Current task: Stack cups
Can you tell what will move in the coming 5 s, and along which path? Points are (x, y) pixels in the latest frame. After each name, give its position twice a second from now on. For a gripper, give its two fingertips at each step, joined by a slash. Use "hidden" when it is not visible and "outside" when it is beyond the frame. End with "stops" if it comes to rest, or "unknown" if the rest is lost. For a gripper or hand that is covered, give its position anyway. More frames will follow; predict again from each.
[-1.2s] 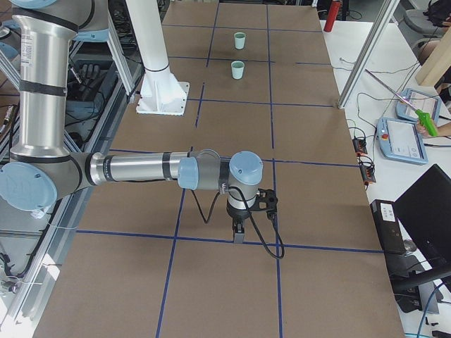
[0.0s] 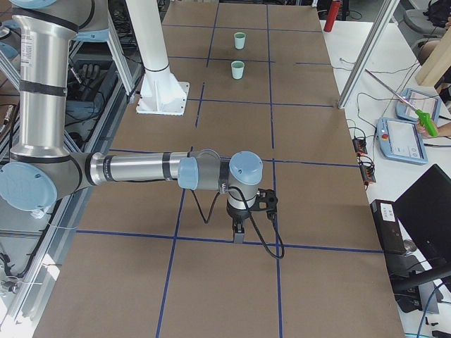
mint green cup: (240, 41) (240, 41) (240, 41) (240, 41) (240, 41) (240, 38) (240, 35) (242, 33) (244, 31) (242, 41) (241, 51)
right gripper: outside outside (243, 30)/(243, 27) (241, 35)/(241, 32) (240, 37)/(240, 35) (240, 34)/(240, 32) (240, 31)/(240, 30) (242, 29)/(242, 28) (244, 27)/(244, 25) (242, 37)/(242, 35) (241, 47)/(241, 45)

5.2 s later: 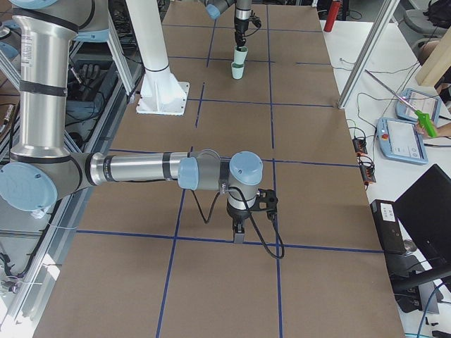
mint green cup: (240, 55) (240, 56) (240, 58) (240, 60) (239, 64) stops
right gripper: (240, 51)/(240, 49) (240, 52)/(240, 51) (240, 53)/(240, 52) (245, 48)/(245, 46) (250, 42)/(250, 40) (255, 36)/(255, 33) (259, 15)/(259, 12) outside outside outside outside

